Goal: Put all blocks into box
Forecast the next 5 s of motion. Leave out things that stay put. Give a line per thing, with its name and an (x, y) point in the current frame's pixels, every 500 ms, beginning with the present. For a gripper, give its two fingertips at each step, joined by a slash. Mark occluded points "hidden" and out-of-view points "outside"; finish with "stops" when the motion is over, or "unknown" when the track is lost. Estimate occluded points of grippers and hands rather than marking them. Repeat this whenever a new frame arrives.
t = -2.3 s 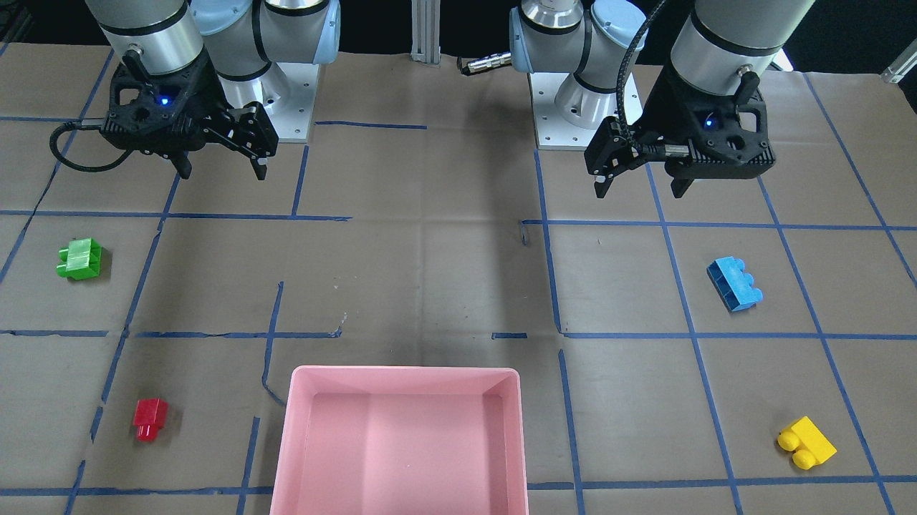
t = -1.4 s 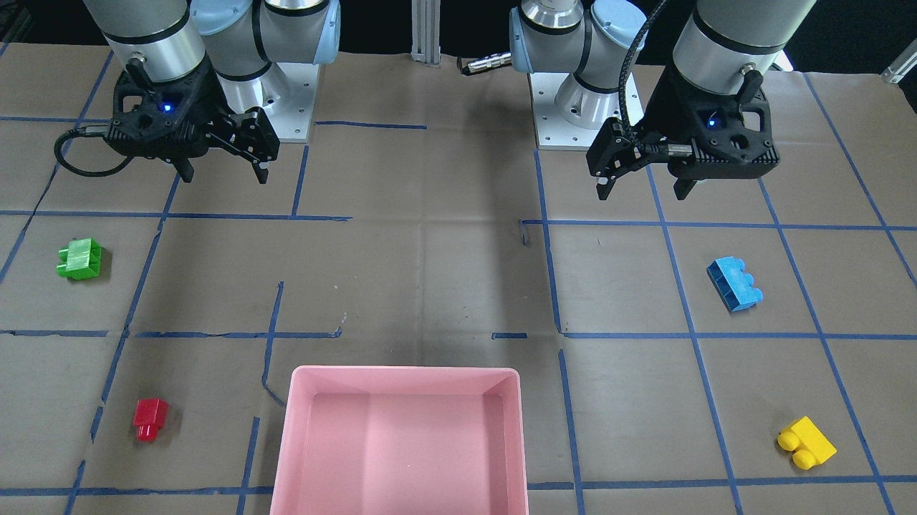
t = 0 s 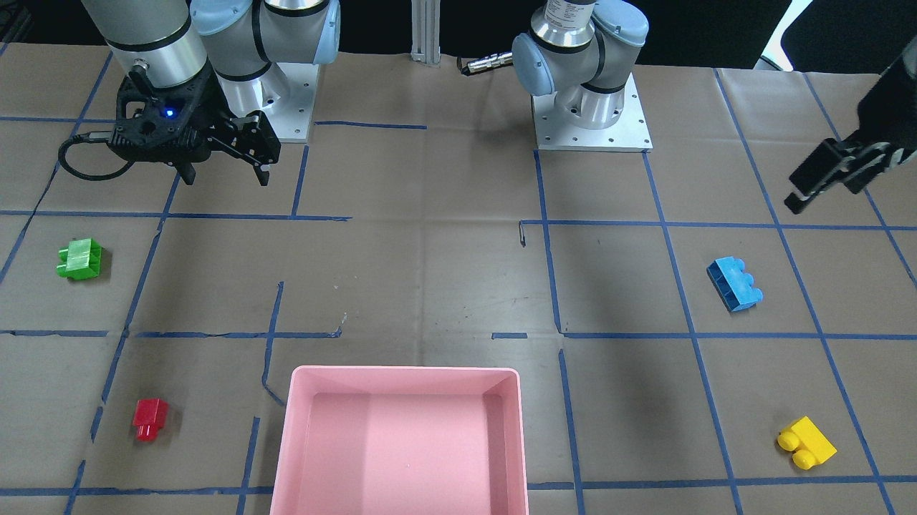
blue block: (735, 283) (735, 283) (735, 283) (735, 283) (735, 283) (735, 283) (735, 283) (736, 283) (739, 283) (747, 283) (756, 282)
robot's left gripper: (837, 193)/(782, 211) (878, 196)/(831, 212) (819, 224)/(778, 239) (770, 234)/(731, 248) (765, 255)/(727, 268) (758, 273)/(721, 285) (755, 275)/(718, 287) (758, 280)/(722, 292) (756, 286)/(725, 297) (754, 288)/(729, 296) (763, 288)/(737, 297)
robot's right gripper: (264, 182)/(196, 181) (242, 179)/(174, 176) (172, 171)/(99, 166) (100, 159)/(24, 160) (61, 178)/outside (42, 241)/outside (47, 274)/outside (88, 262)/(31, 270) (99, 254)/(45, 264) (102, 256)/(49, 264) (98, 260)/(57, 267)

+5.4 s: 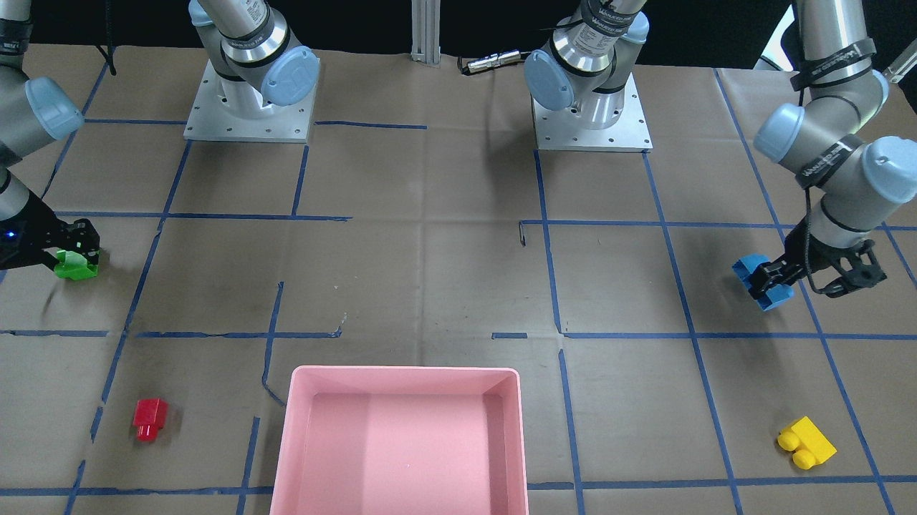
green block: (76, 263) (90, 280) (104, 297) (160, 328) (251, 371) (341, 413) (360, 428) stops
blue block: (762, 282) (723, 332) (684, 381) (626, 418) (554, 444) (481, 470) (464, 476) stops
robot's left gripper: (813, 281)/(785, 290) (848, 298)/(812, 303) (765, 375)/(719, 371) (610, 443)/(561, 436) (511, 457)/(465, 452) (515, 472)/(445, 470) (620, 486)/(544, 485) (781, 467)/(709, 473) (897, 430)/(842, 449) outside/(883, 441) (892, 400)/(867, 442)
robot's right gripper: (92, 261)/(56, 267) (47, 256)/(7, 260) (61, 273)/(17, 281) (228, 342)/(191, 360) (340, 393)/(305, 411) (354, 393)/(305, 417) (314, 385)/(254, 412) (171, 386)/(97, 400) (172, 374)/(106, 380) (184, 390)/(125, 393) (185, 402)/(127, 405)

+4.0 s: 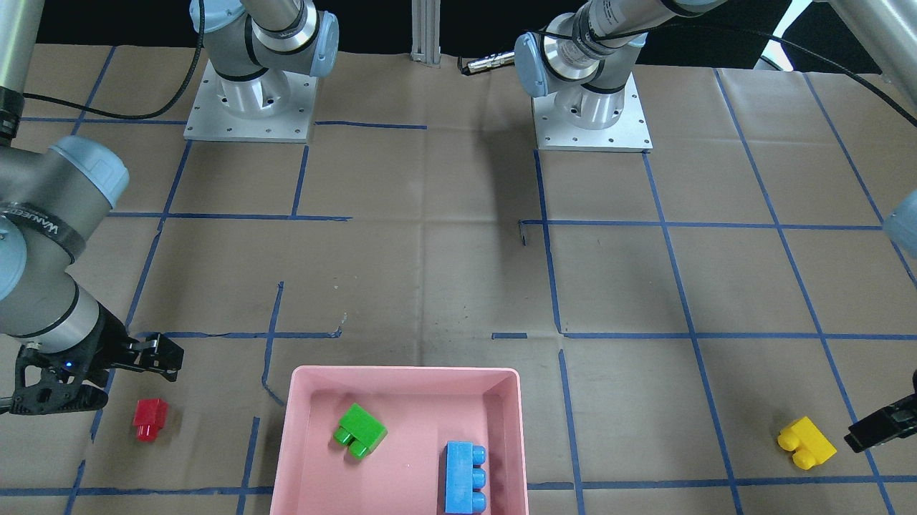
red block: (149, 418) (149, 418) (150, 418) (151, 419) (178, 420) (230, 421) (281, 423) (330, 431) (374, 453) (407, 469) (407, 469)
yellow block: (807, 442) (807, 442) (807, 442) (807, 442) (806, 441) (806, 440) (806, 439) (812, 437) (831, 434) (832, 436) (783, 449)
robot's left gripper: (899, 429)/(844, 449) outside/(883, 441) (890, 400)/(866, 442) (852, 402)/(835, 447) (827, 414)/(810, 457) (814, 422)/(796, 463) (810, 426)/(794, 464) (804, 434)/(793, 461) (819, 436)/(807, 463) (848, 432)/(827, 456) (749, 456)/(708, 465)
robot's right gripper: (172, 375)/(107, 380) (184, 390)/(125, 393) (185, 402)/(127, 405) (182, 404)/(135, 406) (163, 404)/(141, 404) (158, 383)/(135, 382) (280, 384)/(259, 382) (393, 429)/(372, 427) (413, 445)/(365, 442) (397, 432)/(341, 429) (304, 377)/(241, 383)

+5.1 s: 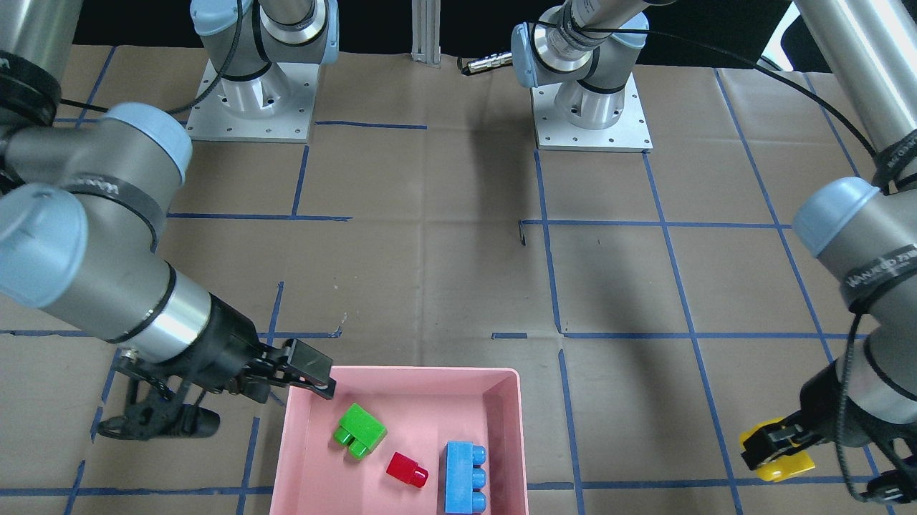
yellow block: (777, 451) (608, 483) (562, 477) (522, 468) (489, 461) stops
robot's left gripper: (732, 458)/(690, 465) (613, 479)/(565, 477) (521, 483)/(473, 484) (510, 510)/(441, 514) (584, 469)/(505, 475) (639, 349)/(560, 353) (666, 252)/(589, 241) (656, 208)/(586, 192) (646, 209)/(576, 191) (660, 206)/(587, 189) (682, 206)/(607, 191)
robot's right gripper: (291, 368)/(225, 375) (228, 277)/(151, 283) (230, 205)/(155, 207) (226, 187)/(153, 185) (257, 185)/(190, 183) (265, 177)/(197, 176) (262, 174)/(192, 174) (268, 178)/(199, 178) stops

